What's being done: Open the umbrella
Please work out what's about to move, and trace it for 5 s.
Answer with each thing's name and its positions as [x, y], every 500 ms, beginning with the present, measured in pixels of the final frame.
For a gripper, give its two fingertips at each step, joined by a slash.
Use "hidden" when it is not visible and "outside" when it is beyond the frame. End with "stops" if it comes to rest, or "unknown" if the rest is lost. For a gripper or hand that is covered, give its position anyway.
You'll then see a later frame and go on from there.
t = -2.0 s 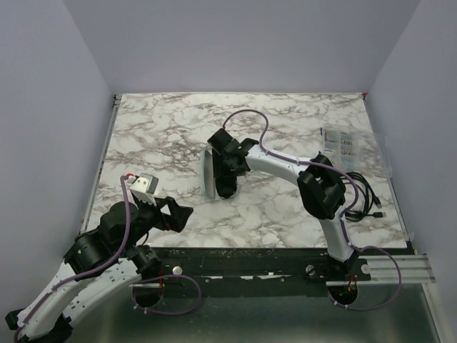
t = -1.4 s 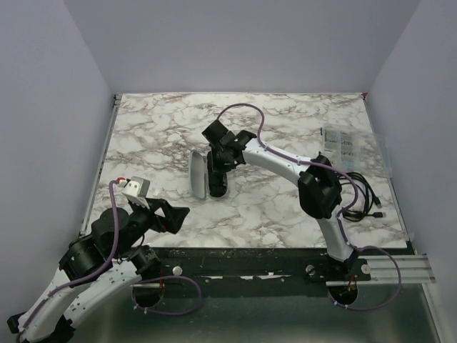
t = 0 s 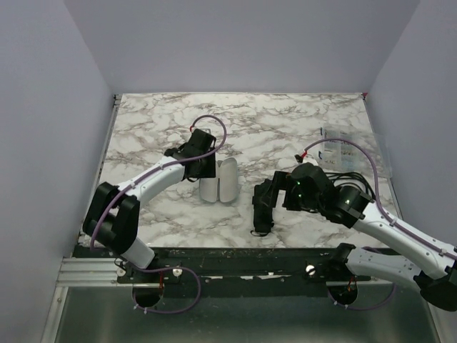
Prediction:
black folding umbrella: [263, 206] [263, 206] [263, 206] [263, 206] [263, 206] [262, 206] [257, 202] [246, 188] [233, 168] stops
light grey clamshell case: [218, 180] [212, 177] [177, 164] [161, 173] [156, 175] stops
robot's left gripper: [200, 174]/[211, 173] [201, 177]/[201, 177] [157, 169]/[157, 169] [133, 184]/[151, 167] [145, 186]/[166, 175] [154, 187]/[175, 179] [155, 185]/[176, 178] [179, 183]/[193, 181] [208, 181]/[211, 190] [226, 180]/[227, 186] [232, 180]/[232, 180]
robot's right gripper: [263, 198]/[286, 200] [266, 200]/[289, 203] [263, 200]/[287, 203] [256, 197]/[280, 200] [260, 187]/[283, 190] [257, 189]/[278, 192] [259, 189]/[262, 190] [249, 169]/[250, 169] [237, 149]/[238, 149] [235, 150]/[236, 150] [232, 147]/[240, 151]

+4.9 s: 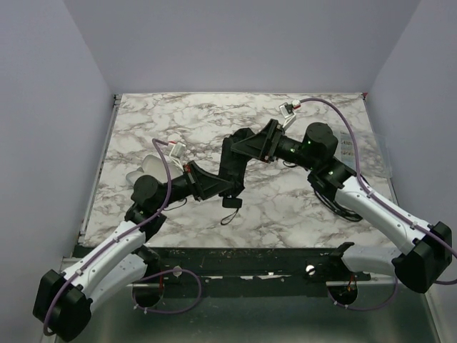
black folding umbrella: [234, 165] [236, 165] [241, 168] [239, 169] [239, 168] [231, 169] [224, 157] [231, 152] stops
robot's left gripper: [232, 181]/[232, 181] [234, 180]/[236, 180] [236, 184]/[239, 185] [229, 182]/[246, 190] [246, 182]/[251, 186] [237, 184]/[240, 185] [225, 170]/[230, 172] [230, 162]/[235, 164] [229, 164]/[235, 167] [227, 167]/[232, 170] [227, 167]/[232, 170]
robot's right gripper: [233, 146]/[238, 149] [231, 150]/[240, 154] [238, 155]/[240, 155] [239, 155]/[240, 156] [239, 153]/[240, 154] [242, 147]/[253, 152] [248, 149]/[261, 159] [238, 148]/[249, 158] [236, 144]/[244, 153] [238, 155]/[238, 155] [243, 158]/[243, 158]

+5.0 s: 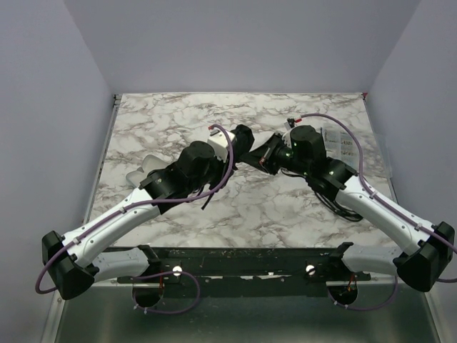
black folding umbrella: [231, 155] [230, 153] [230, 152] [230, 152] [229, 153] [231, 154] [233, 154] [250, 167] [259, 168] [262, 155] [259, 143]
robot's left gripper: [227, 167]/[232, 170] [225, 165]/[231, 168] [226, 165]/[231, 168] [226, 165]/[231, 168] [225, 166]/[230, 169] [226, 166]/[231, 170] [228, 167]/[233, 170] [251, 185]/[254, 188] [259, 187]/[261, 189] [259, 180]/[264, 189] [219, 163]/[238, 179]
robot's right gripper: [242, 157]/[242, 158] [253, 167]/[253, 167] [243, 153]/[255, 164] [239, 151]/[245, 157] [237, 153]/[239, 154] [248, 162]/[248, 162] [254, 169]/[272, 176] [259, 155]/[271, 158] [259, 150]/[262, 150] [262, 147]/[265, 148] [277, 112]/[280, 114]

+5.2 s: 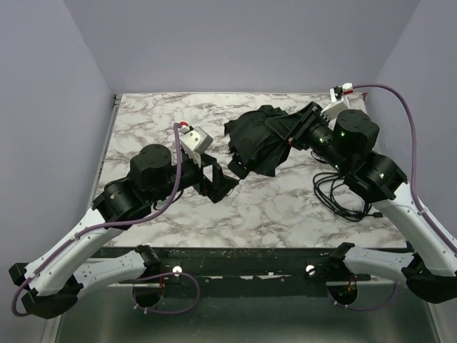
black folding umbrella: [258, 141] [257, 144] [256, 145] [258, 141] [262, 141] [259, 142] [267, 113] [278, 117] [278, 125] [273, 125] [268, 125]
robot's left gripper: [219, 161]/[238, 180] [234, 165]/[250, 183] [239, 169]/[249, 181] [225, 186]/[234, 198] [216, 183]/[233, 204] [232, 183]/[241, 194] [219, 211]/[224, 218] [213, 213]/[223, 224] [228, 197]/[244, 212] [238, 222]/[241, 224] [245, 230]/[245, 230]
robot's right gripper: [270, 120]/[274, 122] [267, 124]/[271, 127] [264, 125]/[268, 128] [277, 111]/[282, 113] [275, 115]/[280, 118] [270, 120]/[275, 122] [287, 73]/[292, 75] [295, 76]/[295, 76] [288, 88]/[289, 88] [293, 80]/[293, 81] [278, 80]/[299, 93]

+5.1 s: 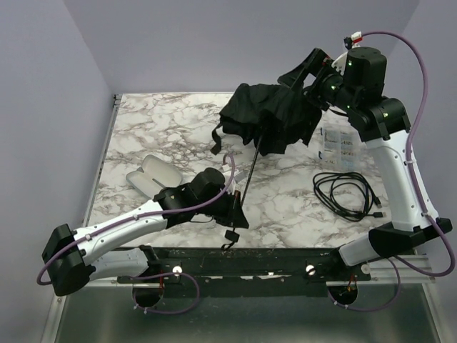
black folding umbrella: [267, 125] [289, 108] [304, 93] [315, 83] [311, 88] [306, 94] [300, 100] [293, 102] stops
robot's left gripper: [249, 226]/[249, 226] [265, 188]/[265, 188] [267, 176]/[267, 176] [271, 177]/[271, 177] [269, 188]/[270, 186] [253, 179]/[266, 181] [241, 182]/[263, 188] [244, 195]/[267, 202] [243, 202]/[266, 210] [251, 207]/[269, 215] [238, 188]/[263, 197]
robot's right gripper: [280, 79]/[301, 92] [316, 76]/[331, 89] [299, 99]/[305, 110] [274, 102]/[278, 111] [262, 118]/[263, 119] [266, 136]/[267, 137] [257, 150]/[258, 151] [258, 152]/[259, 153] [257, 150]/[259, 151] stops

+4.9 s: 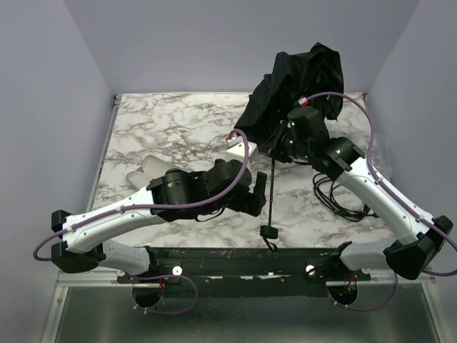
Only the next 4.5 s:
black folding umbrella: [291, 101] [293, 100] [295, 101] [312, 100] [308, 95] [302, 89] [296, 81] [300, 81] [303, 83] [303, 80]
robot's left gripper: [240, 191]/[264, 201] [255, 199]/[279, 210] [269, 214]/[280, 220] [272, 219]/[272, 219] [271, 226]/[271, 226] [268, 206]/[268, 206] [275, 203]/[275, 203] [277, 208]/[277, 208] [275, 213]/[275, 213] [274, 211]/[274, 211]
robot's right gripper: [259, 149]/[261, 150] [260, 149]/[261, 149] [261, 149]/[262, 149] [266, 149]/[268, 149] [255, 138]/[273, 148] [271, 133]/[285, 142] [273, 117]/[281, 125] [275, 102]/[280, 107] [279, 100]/[284, 106] [282, 101]/[287, 106]

